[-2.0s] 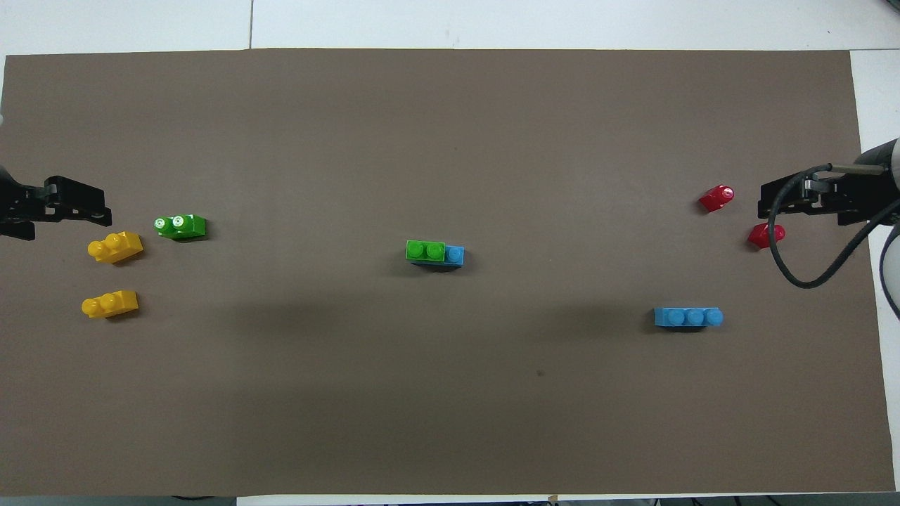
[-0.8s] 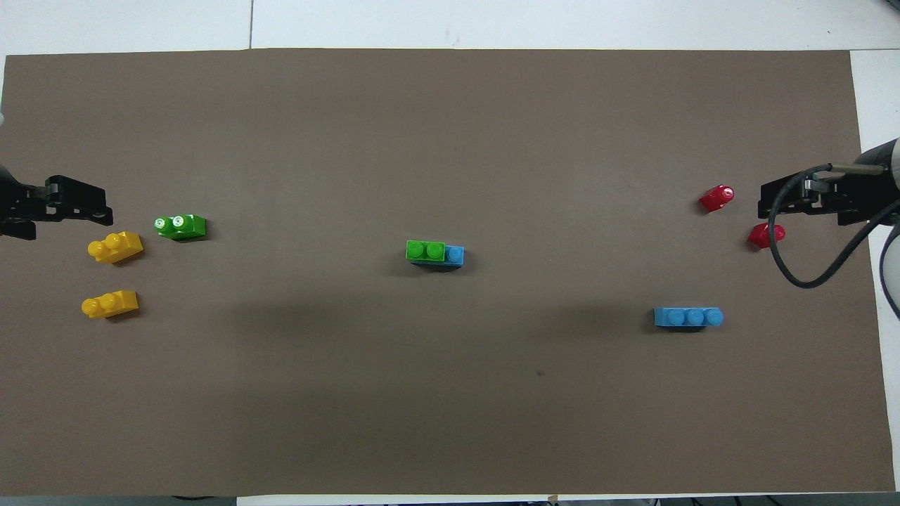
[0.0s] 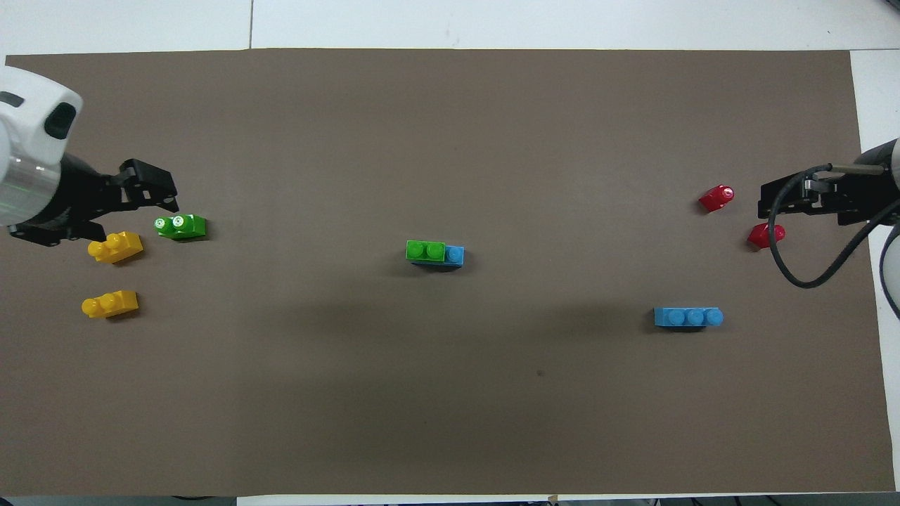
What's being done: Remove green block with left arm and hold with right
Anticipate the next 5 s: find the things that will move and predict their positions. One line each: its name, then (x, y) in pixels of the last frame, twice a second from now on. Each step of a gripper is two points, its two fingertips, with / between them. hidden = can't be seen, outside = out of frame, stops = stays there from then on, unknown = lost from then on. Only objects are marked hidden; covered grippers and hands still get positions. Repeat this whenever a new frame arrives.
robot's left gripper: (173, 203)/(105, 232) (239, 192)/(192, 242) (280, 199)/(249, 255) (290, 185)/(272, 244) (356, 174)/(346, 228) (389, 193)/(386, 247) (402, 217)/(402, 268) (411, 219)/(412, 270) (415, 223)/(417, 273) stops
robot's right gripper: (839, 215)/(764, 209) (847, 216)/(772, 209) (785, 238)/(729, 192) (641, 268)/(620, 204) (545, 259)/(540, 199) (501, 269)/(500, 213) (487, 272)/(488, 218) (469, 278)/(469, 227) (463, 280)/(464, 230) (455, 282)/(455, 234) (452, 282)/(453, 235)

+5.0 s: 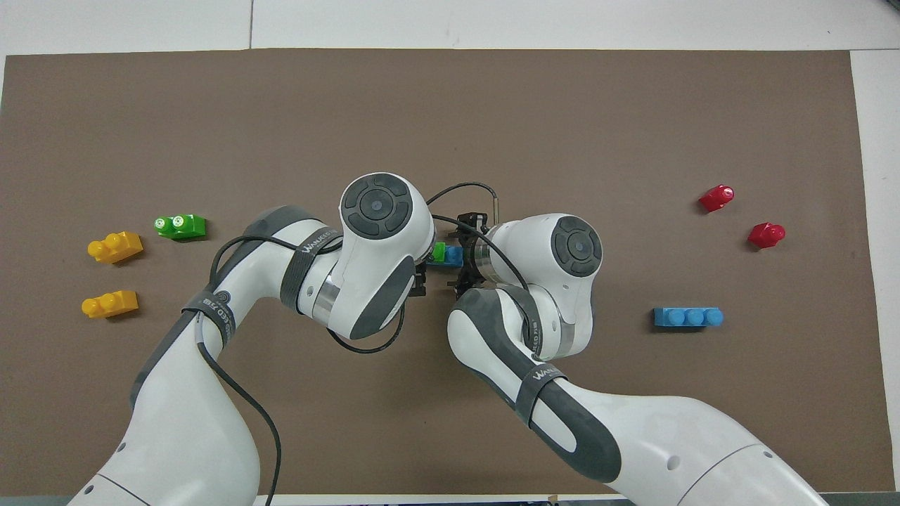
green block: (426, 252) (426, 253) (428, 250) (430, 247) (429, 244) (416, 240) (376, 242) (268, 269) (177, 302) (166, 305) (179, 298)
long blue block: (436, 256) (436, 256) (438, 252) (440, 250) (440, 249) (440, 246) (439, 243) (486, 190) (588, 186) (631, 219) (652, 231)
robot's left gripper: (416, 225)/(419, 275) (416, 225)/(418, 276) (417, 229)/(419, 274) (416, 235)/(419, 259) (416, 237)/(419, 257) (409, 224)/(412, 244) (361, 230)/(360, 252) (268, 253)/(259, 273) (181, 284)/(163, 298) (175, 287)/(156, 295) (189, 283)/(170, 286)
robot's right gripper: (452, 281)/(453, 236) (454, 265)/(454, 245) (455, 262)/(455, 244) (454, 259)/(455, 241) (454, 259)/(455, 241) (455, 256)/(456, 239) (456, 252)/(457, 234) (499, 202)/(500, 183) (605, 199)/(604, 181) (638, 231)/(635, 213) (667, 242)/(664, 224)

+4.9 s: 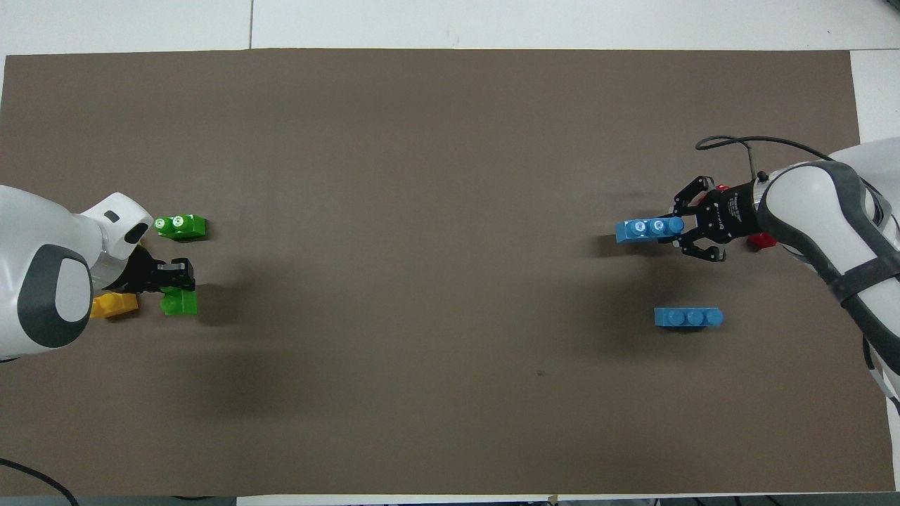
robot's left gripper: (189, 283)/(170, 286) (191, 287)/(173, 290) (199, 289)/(169, 294) (178, 268)/(125, 277) (139, 258)/(79, 269) (107, 238)/(39, 250) (119, 232)/(50, 242) (114, 227)/(42, 237) (104, 219)/(31, 229) (122, 219)/(48, 226) (137, 218)/(63, 223)
robot's right gripper: (661, 240)/(659, 222) (671, 246)/(669, 228) (670, 248)/(668, 230) (678, 258)/(672, 211) (697, 237)/(691, 181) (737, 212)/(713, 152) (794, 231)/(731, 199) (821, 219)/(749, 212) (823, 218)/(752, 213) (828, 218)/(756, 215) (842, 225)/(768, 221)

